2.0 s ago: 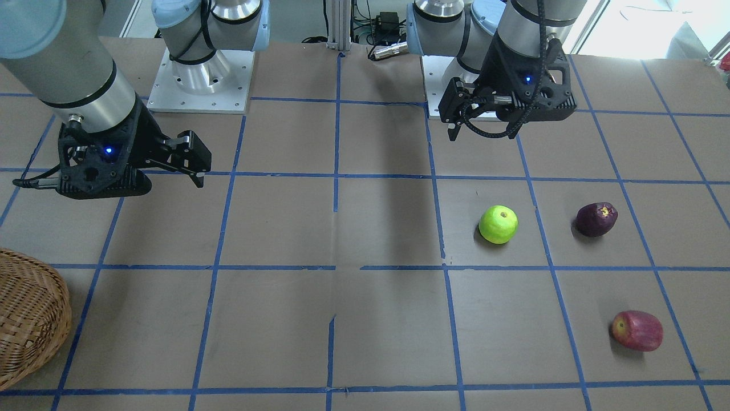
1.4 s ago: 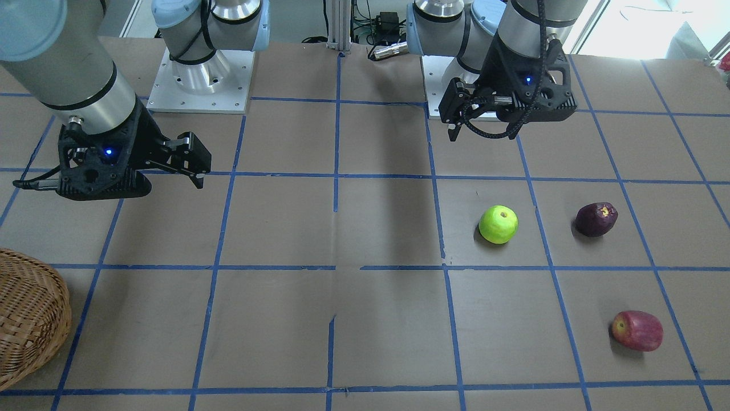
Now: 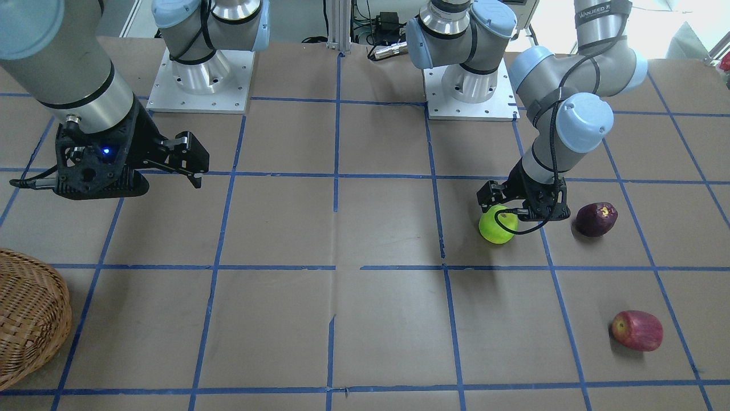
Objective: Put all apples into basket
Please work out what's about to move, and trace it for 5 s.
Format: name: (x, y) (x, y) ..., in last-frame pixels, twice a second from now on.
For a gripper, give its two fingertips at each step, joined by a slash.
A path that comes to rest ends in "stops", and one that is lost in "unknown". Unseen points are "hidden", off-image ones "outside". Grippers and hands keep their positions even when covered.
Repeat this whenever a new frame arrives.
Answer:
green apple: (497, 225) (497, 225) (469, 230) (425, 239) (383, 246) (346, 249) (337, 253) stops
robot's left gripper: (521, 208)/(484, 210) (518, 225)/(482, 226) (517, 226)/(485, 228) (487, 233)/(455, 244) (392, 240)/(360, 254) (359, 244)/(327, 256) (367, 247)/(330, 263) (432, 239)/(395, 254) (528, 203)/(486, 206) (613, 212)/(570, 209) (624, 212)/(584, 207)
robot's right gripper: (198, 184)/(138, 188) (196, 185)/(137, 189) (195, 186)/(136, 190) (195, 186)/(136, 190) (195, 187)/(136, 190) (195, 188)/(136, 191) (198, 191)/(140, 194) (253, 198)/(200, 202) (333, 234)/(288, 236) (348, 252)/(307, 253) (355, 254)/(315, 254)

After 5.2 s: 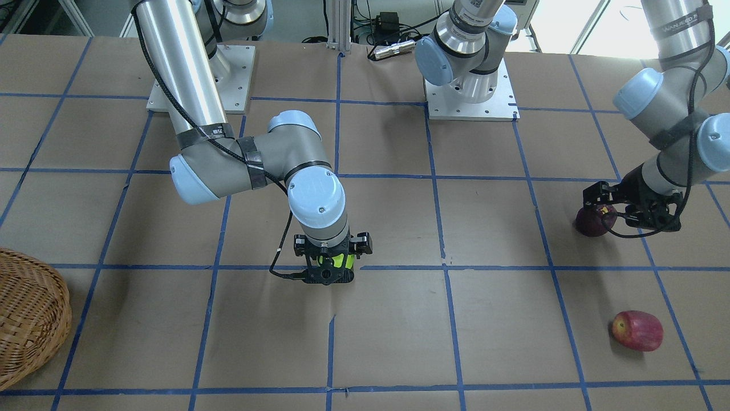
green apple: (334, 256) (231, 267) (129, 278) (27, 289) hidden hidden hidden (0, 325) stops
dark purple apple: (595, 218) (594, 220) (593, 221) (591, 223) (513, 236) (452, 242) (393, 246) (346, 250) (346, 250) hidden hidden
robot's left gripper: (623, 212)/(585, 206) (614, 215)/(578, 210) (610, 222)/(576, 218) (605, 225)/(575, 222) (532, 233)/(502, 238) (404, 235)/(373, 244) (363, 239)/(332, 246) (371, 244)/(333, 257) (429, 245)/(391, 261) (556, 258)/(514, 265) (646, 296)/(599, 290)
robot's right gripper: (356, 253)/(316, 254) (347, 261)/(311, 262) (233, 288)/(188, 292) (64, 279)/(14, 293) outside outside (28, 285)/outside (107, 268)/(52, 286) (212, 260)/(160, 270) (336, 233)/(289, 238) (370, 238)/(328, 241)

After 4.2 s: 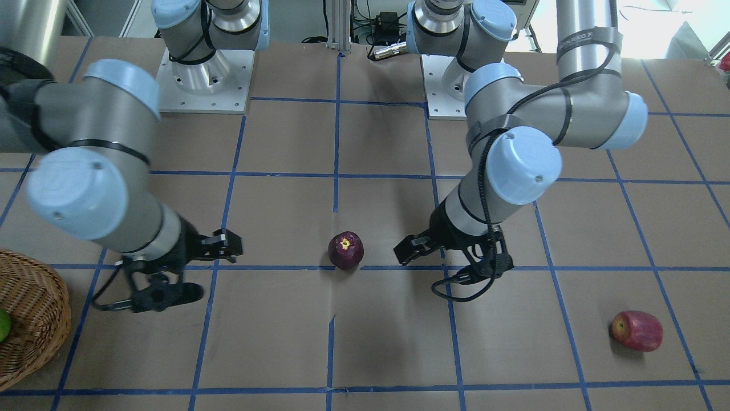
dark purple apple: (346, 250) hidden hidden hidden hidden hidden (73, 269) (9, 296) (12, 320) (16, 344) (16, 344)
red apple: (636, 330) (636, 330) (636, 330) (636, 330) (624, 312) (612, 294) (550, 276) (400, 264) (368, 264) (338, 265) (335, 263)
robot's left gripper: (481, 248)/(440, 259) (600, 270)/(556, 273) (667, 314)/(620, 304) (659, 329)/(616, 318) (657, 332)/(621, 324) (633, 292)/(604, 290) (525, 263)/(499, 270) (399, 251)/(372, 261) (358, 247)/(330, 255) (357, 241)/(318, 252) (403, 198)/(359, 207)
robot's right gripper: (273, 248)/(224, 257) (360, 233)/(316, 236) (368, 242)/(327, 244) (362, 247)/(322, 249) (345, 255)/(311, 258) (183, 258)/(141, 265) (34, 260)/outside (23, 293)/outside (23, 302)/outside (61, 289)/(1, 308) (187, 259)/(133, 272)

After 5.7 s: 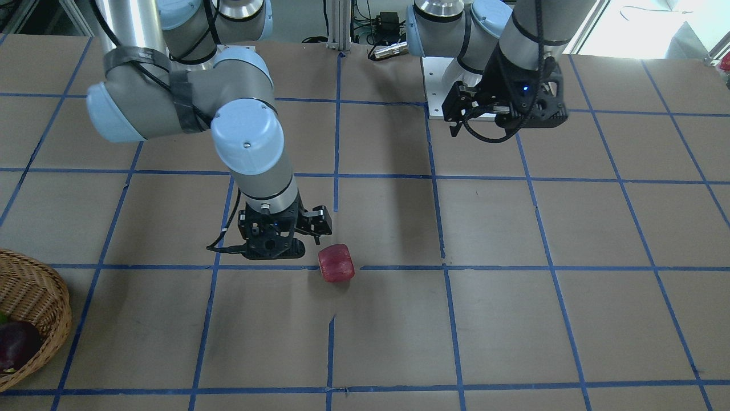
red apple: (335, 263) (335, 263) (335, 263) (305, 270) (152, 283) hidden hidden hidden hidden hidden hidden
robot's left gripper: (512, 130)/(462, 131) (532, 135)/(479, 137) (523, 145)/(469, 144) (516, 146)/(462, 145) stops
robot's right gripper: (323, 241)/(278, 243) (356, 246)/(315, 248) (353, 266)/(312, 268) (336, 274)/(305, 275) (180, 298)/(142, 297) outside outside outside (46, 248)/outside (220, 142)/(161, 150) (229, 149)/(172, 159)

